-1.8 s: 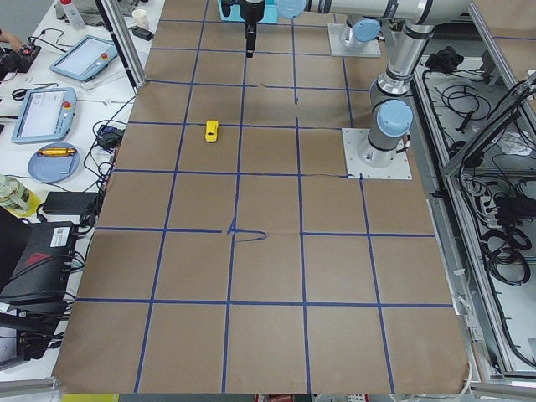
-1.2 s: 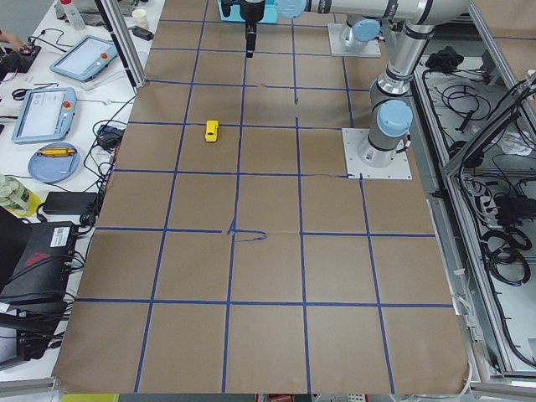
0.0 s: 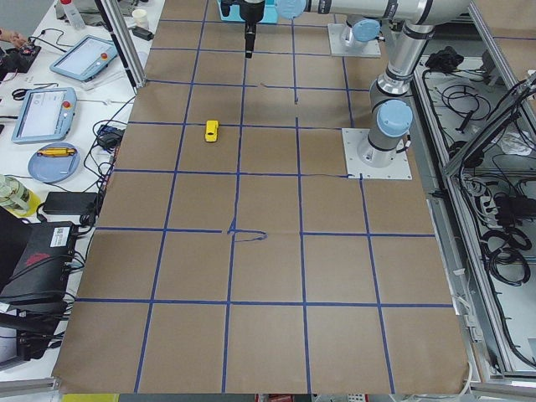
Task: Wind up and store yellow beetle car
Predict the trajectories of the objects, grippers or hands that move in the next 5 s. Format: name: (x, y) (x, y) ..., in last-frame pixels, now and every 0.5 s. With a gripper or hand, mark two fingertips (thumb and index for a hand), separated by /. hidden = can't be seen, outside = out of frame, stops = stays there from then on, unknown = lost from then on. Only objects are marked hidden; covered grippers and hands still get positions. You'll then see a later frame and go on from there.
robot's left gripper: (249, 58)/(249, 41) (248, 58)/(250, 42) (248, 59)/(250, 42) (244, 63)/(246, 47) (225, 80)/(234, 65) (207, 103)/(226, 95) (199, 118)/(219, 119) (201, 125)/(221, 127) (203, 126)/(222, 127) (206, 128)/(220, 128) (208, 129)/(217, 130)

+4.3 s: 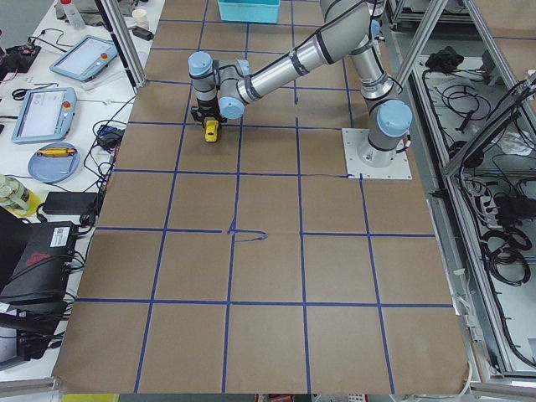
yellow beetle toy car: (212, 131) (212, 132) (211, 133) (211, 136) (209, 142) (208, 148) (208, 150) stops
human hand: outside outside outside outside outside (11, 52)/(19, 49) (16, 47)/(23, 44) (31, 29)/(37, 25) (33, 26)/(41, 20) stops
robot's left gripper: (204, 127)/(222, 127) (209, 129)/(217, 129) (208, 130)/(217, 130) (207, 134)/(216, 134) (206, 141)/(215, 141) (205, 146)/(214, 146) (204, 149)/(213, 149) stops

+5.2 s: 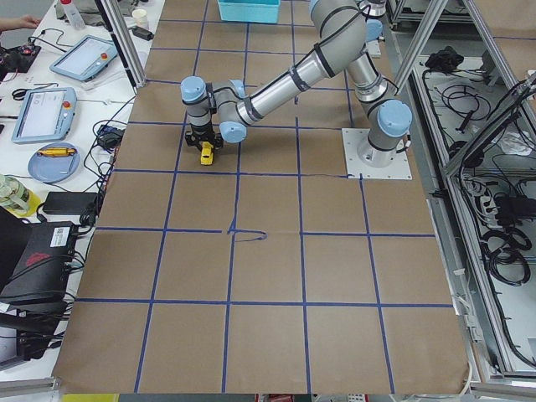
yellow beetle toy car: (207, 153) (210, 136) (214, 113) (219, 78) (224, 43) hidden hidden hidden hidden hidden (227, 26)
robot's left gripper: (203, 152)/(213, 152) (197, 150)/(217, 151) (196, 150)/(218, 150) (196, 149)/(217, 150) (196, 149)/(217, 150) (196, 149)/(217, 150) (195, 135)/(217, 133) (208, 93)/(229, 84) (231, 71)/(244, 54) (247, 68)/(246, 51) (247, 62)/(244, 45)
robot's right gripper: outside outside outside outside outside outside (253, 3)/outside (247, 17)/(234, 7) (240, 21)/(223, 15) (236, 24)/(220, 20) (233, 25)/(217, 22)

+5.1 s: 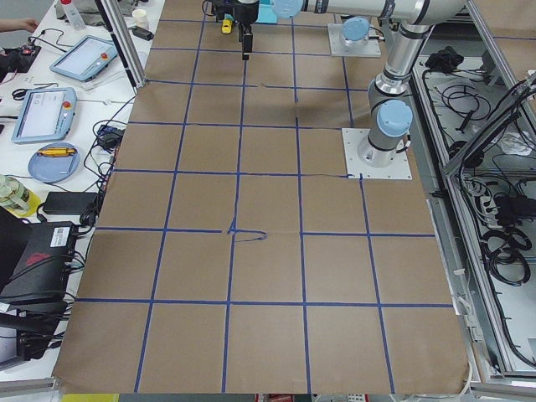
robot's right gripper: (233, 26)/(217, 22) (231, 28)/(221, 26) (231, 27)/(224, 25) (232, 4)/(223, 4) outside outside (251, 1)/(243, 1) outside outside outside outside

